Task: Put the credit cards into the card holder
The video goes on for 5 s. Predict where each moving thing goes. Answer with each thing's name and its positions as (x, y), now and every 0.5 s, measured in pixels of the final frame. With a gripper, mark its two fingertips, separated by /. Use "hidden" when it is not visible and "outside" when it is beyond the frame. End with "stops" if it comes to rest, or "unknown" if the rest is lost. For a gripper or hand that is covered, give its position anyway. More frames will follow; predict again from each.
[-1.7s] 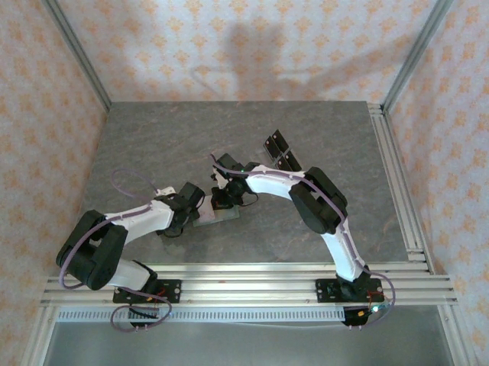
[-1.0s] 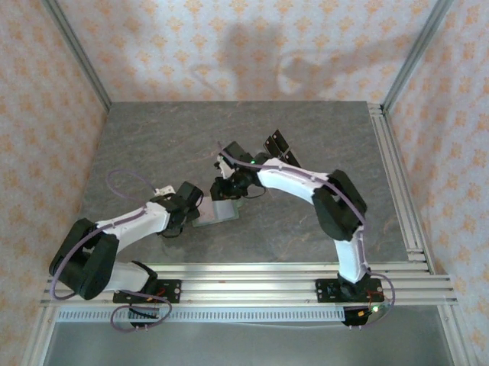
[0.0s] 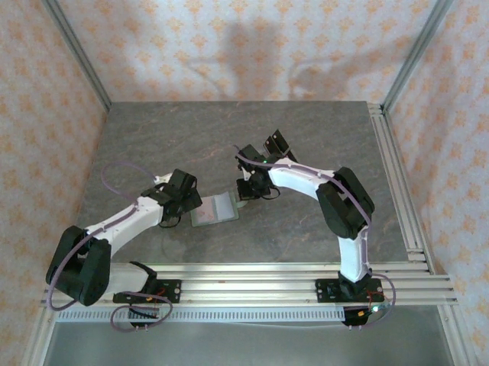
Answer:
green card holder: (215, 209) (214, 209) (213, 210) (215, 209) (226, 209) (230, 209) (227, 210) (224, 210) stops
robot's left gripper: (167, 209)/(192, 199) (182, 205)/(206, 195) (188, 204)/(211, 193) (194, 197)/(215, 186) (215, 196)/(236, 186) (229, 192)/(249, 183) (241, 188)/(260, 180) (257, 182)/(277, 177) (164, 203)/(186, 187) (174, 209)/(194, 194) (191, 206)/(210, 192)
robot's right gripper: (245, 197)/(245, 197) (247, 201)/(247, 201) (246, 200)/(246, 200) (246, 201)/(246, 201) (246, 201)/(246, 201) (251, 200)/(253, 200) (258, 193)/(265, 193) (273, 189)/(280, 191) (255, 192)/(263, 193) (254, 197)/(262, 198) (253, 196)/(261, 197)

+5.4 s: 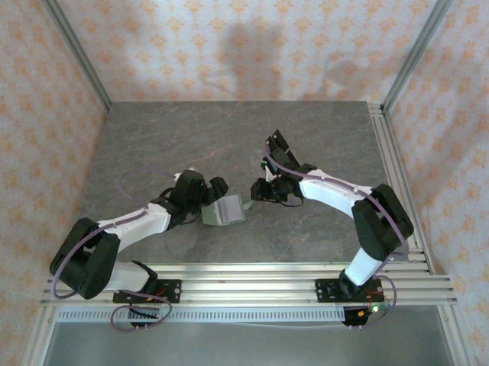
green card holder: (224, 210) (232, 209) stops
robot's left gripper: (204, 199)/(223, 186) (222, 197)/(242, 185) (228, 198)/(249, 187) (228, 198)/(248, 187) (213, 174)/(238, 165) (198, 192)/(225, 191) (200, 198)/(225, 197) stops
robot's right gripper: (254, 196)/(262, 197) (255, 199)/(261, 200) (252, 207)/(252, 207) (244, 215)/(244, 215) (244, 215)/(244, 215) (244, 215)/(244, 215) (244, 215)/(244, 215) (243, 214)/(243, 214) (241, 183)/(247, 184) (253, 201)/(258, 201) (254, 200)/(255, 200)

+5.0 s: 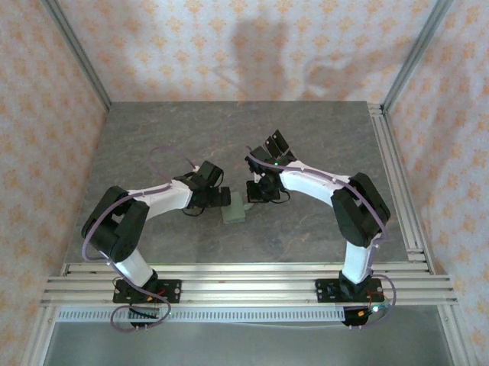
robot's right gripper: (254, 200)/(254, 200) (249, 200)/(249, 200) (239, 197)/(239, 197) (236, 200)/(236, 200) (235, 202)/(235, 202) (235, 203)/(235, 203) (235, 204)/(235, 204) (237, 207)/(237, 207) (234, 206)/(234, 206) (234, 205)/(234, 205) (241, 208)/(241, 208)

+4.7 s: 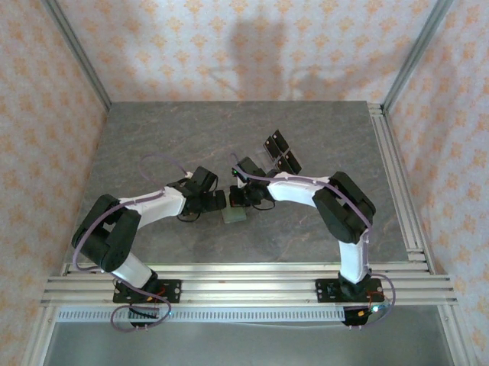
robot's left gripper: (195, 207)/(220, 202) (195, 207)/(220, 202) (196, 206)/(221, 202) (200, 206)/(225, 203) (207, 205)/(232, 203) (206, 206)/(231, 205) (206, 206)/(231, 205) (206, 206)/(231, 205) (204, 205)/(229, 204) (203, 212)/(229, 211) (203, 212)/(229, 211)
robot's right gripper: (234, 204)/(234, 204) (243, 210)/(243, 210) (243, 210)/(243, 210) (243, 210)/(243, 210) (244, 210)/(244, 210) (244, 209)/(244, 209) (243, 203)/(243, 203) (241, 207)/(241, 207) stops

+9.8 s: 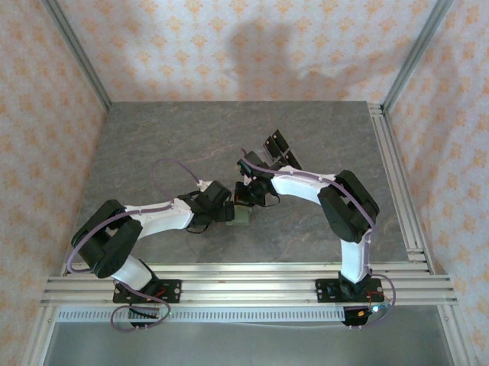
robot's right gripper: (238, 204)/(238, 204) (240, 199)/(248, 200) (238, 198)/(247, 198) (242, 203)/(248, 202) (245, 202)/(245, 202) (245, 200)/(251, 200) (245, 203)/(250, 202) (246, 203)/(249, 202) (247, 203)/(247, 203) (241, 202)/(241, 202) (238, 203)/(238, 203)

